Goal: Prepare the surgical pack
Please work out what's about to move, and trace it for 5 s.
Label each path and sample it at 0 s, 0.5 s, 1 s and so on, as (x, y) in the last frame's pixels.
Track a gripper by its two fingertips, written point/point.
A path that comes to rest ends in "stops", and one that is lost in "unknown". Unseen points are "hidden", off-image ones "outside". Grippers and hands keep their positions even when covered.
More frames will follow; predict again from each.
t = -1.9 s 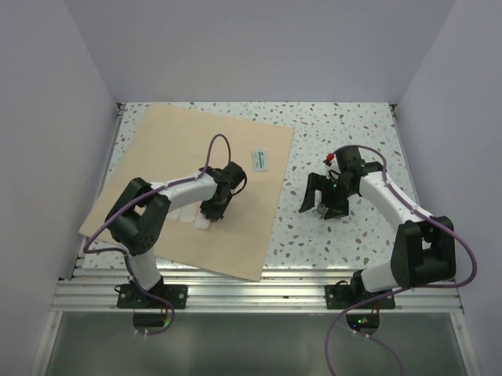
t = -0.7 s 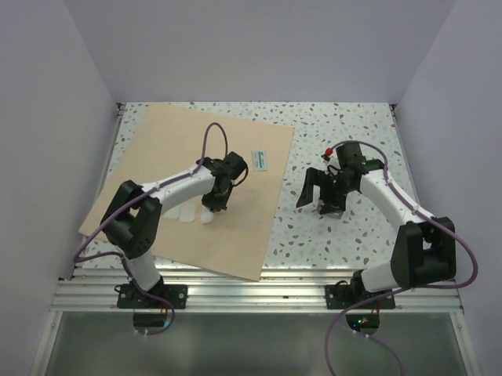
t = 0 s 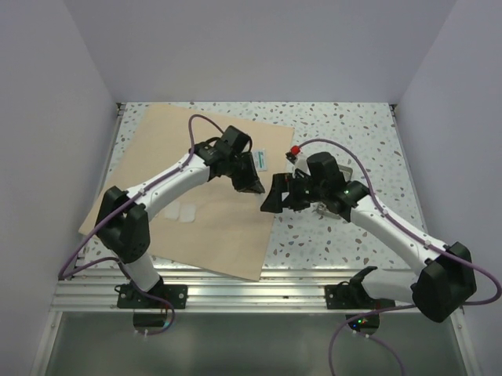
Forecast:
white gauze square: (260, 197) (263, 199) (266, 201) (277, 199) (304, 190) (331, 181) (338, 180) stops
robot's left gripper: (263, 191)/(263, 191) (270, 195)/(270, 195) (270, 193)/(270, 193) (259, 194)/(268, 187) (219, 174)/(236, 171) (205, 189)/(222, 191) (191, 188)/(208, 190) (182, 193)/(196, 195) (180, 202)/(190, 203) (180, 202)/(189, 203) (184, 206)/(190, 206)
robot's right gripper: (262, 208)/(281, 204) (262, 201)/(282, 197) (265, 201)/(277, 198) (269, 200)/(270, 200) (322, 181)/(322, 181) (335, 177)/(335, 177) (333, 172)/(342, 181) (319, 157)/(338, 166) (292, 178)/(313, 183) stops

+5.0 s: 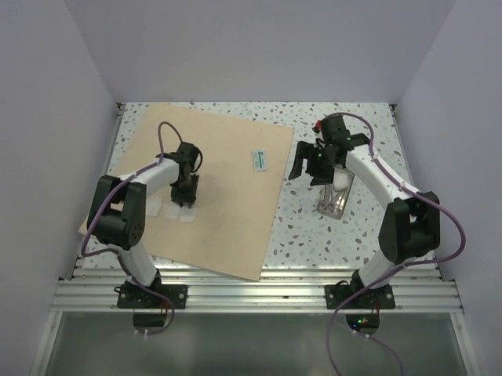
white gauze square: (187, 213) (184, 212) (177, 209) stops
robot's left gripper: (184, 206)/(190, 206) (184, 205)/(184, 205) (175, 202)/(175, 202) (170, 202)/(170, 202) (172, 200)/(172, 200) (165, 200)/(172, 202) (161, 198)/(177, 201) (166, 198)/(175, 199) (173, 212)/(183, 214) (169, 214)/(178, 215) (170, 213)/(178, 215)

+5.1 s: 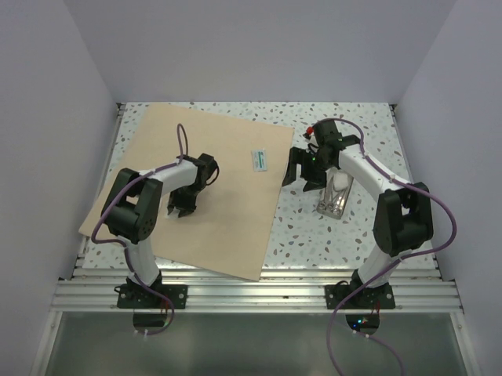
white gauze square: (173, 208) (173, 208) (172, 208) (171, 208) (166, 205) (157, 198) (154, 197) (154, 199) (155, 203) hidden (155, 207)
white gauze square: (172, 210) (172, 210) (170, 210) (170, 209) (165, 207) (156, 199) (153, 198) (154, 199) (154, 204) hidden (155, 208)
robot's left gripper: (170, 213)/(179, 215) (173, 214)/(179, 215) (174, 215)/(177, 215) (176, 213)/(176, 213) (170, 206)/(170, 206) (159, 193)/(159, 193) (147, 199)/(147, 199) (146, 194)/(146, 194) (147, 198)/(147, 198) (150, 206)/(150, 206) (153, 209)/(156, 210)
robot's right gripper: (284, 185)/(303, 190) (284, 184)/(303, 189) (284, 184)/(303, 188) (284, 184)/(303, 188) (282, 184)/(301, 189) (277, 188)/(296, 192) (276, 193)/(295, 198) stops

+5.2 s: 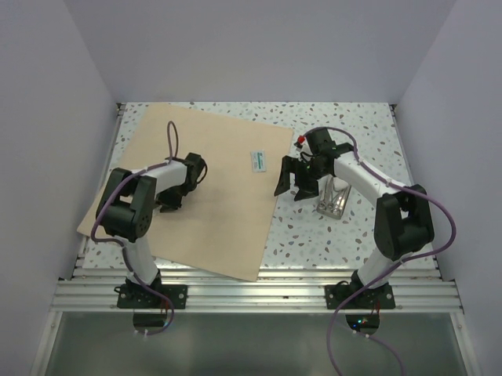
white gauze square: (155, 207) (155, 207) (153, 207) (151, 208) (150, 206) (150, 203) (157, 202) (160, 202) (158, 202) (157, 202) (169, 200)
white gauze square: (155, 208) (155, 208) (153, 208) (151, 208) (150, 206) (150, 203) (157, 202) (160, 202) (158, 202) (157, 202) (169, 200)
white gauze square: (151, 207) (151, 207) (151, 207) (150, 208) (149, 206) (149, 203) (156, 202) (159, 202) (158, 202) (156, 202) (168, 200)
robot's left gripper: (153, 208)/(159, 210) (151, 206)/(162, 209) (149, 208)/(157, 210) (149, 210)/(153, 211) (151, 210)/(151, 210) (153, 200)/(153, 200) (163, 199)/(163, 199) (162, 202)/(168, 203) (161, 203)/(166, 204) (161, 204)/(161, 204) (168, 193)/(168, 193)
robot's right gripper: (276, 194)/(294, 199) (276, 194)/(294, 199) (276, 194)/(294, 199) (275, 193)/(294, 198) (275, 192)/(293, 196) (273, 189)/(291, 194) (272, 188)/(290, 193) (272, 188)/(290, 193) (272, 189)/(290, 193) (272, 189)/(290, 193) (263, 188)/(281, 194)

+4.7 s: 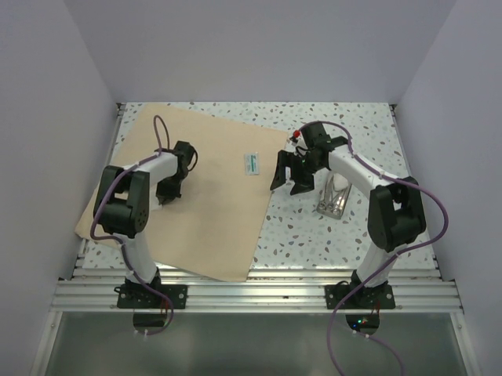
white gauze square: (156, 201) (174, 199) (191, 203) (201, 208) (207, 211) (210, 210) (230, 202) (293, 172) (325, 180) (331, 195) (334, 197)
white gauze square: (156, 201) (174, 199) (191, 203) (201, 208) (207, 211) (210, 210) (230, 202) (293, 172) (325, 180) (331, 195) (334, 197)
white gauze square: (155, 202) (174, 199) (191, 203) (201, 208) (207, 211) (210, 210) (230, 202) (293, 172) (325, 180) (331, 195) (334, 197)
robot's left gripper: (161, 203)/(161, 203) (176, 194)/(176, 194) (197, 204)/(197, 204) (205, 206)/(205, 206) (212, 209)/(212, 209) (214, 208)/(214, 208) (208, 200)/(218, 202) (211, 184)/(224, 185) (221, 180)/(233, 181) (225, 166)/(239, 167) (229, 157)/(242, 156)
robot's right gripper: (272, 188)/(290, 193) (255, 188)/(273, 194) (228, 177)/(244, 188) (210, 187)/(226, 200) (207, 195)/(223, 207) (210, 201)/(216, 206) (219, 203)/(219, 204) (303, 162)/(303, 162) (332, 177)/(332, 177) (330, 193)/(335, 198) (337, 182)/(351, 194)

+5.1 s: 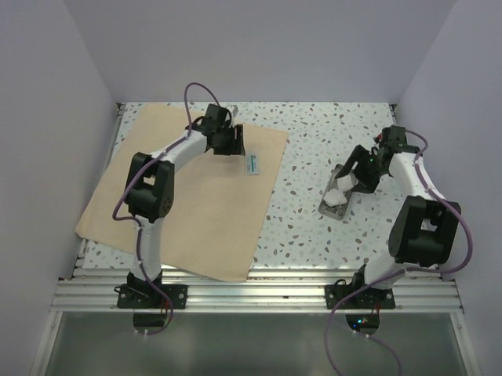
white and green suture packet: (252, 164) (252, 164) (251, 164) (249, 165) (247, 167) (251, 171) (255, 174) (257, 179) (293, 181) (336, 189) (334, 191)
robot's left gripper: (231, 154)/(244, 154) (243, 159)/(256, 160) (239, 164)/(256, 163) (244, 164)/(253, 163) (244, 163)/(249, 163) (251, 169)/(256, 169) (256, 172)/(261, 173) (252, 171)/(266, 174) (220, 185)/(235, 187) (218, 195)/(232, 197) (218, 201)/(228, 203)
robot's right gripper: (336, 178)/(351, 190) (316, 180)/(332, 190) (312, 186)/(329, 195) (311, 186)/(328, 195) (293, 177)/(308, 188) (262, 155)/(275, 167) (251, 164)/(262, 173) (256, 175)/(257, 175) (328, 162)/(328, 162) (336, 184)/(337, 185) (342, 176)/(358, 183)

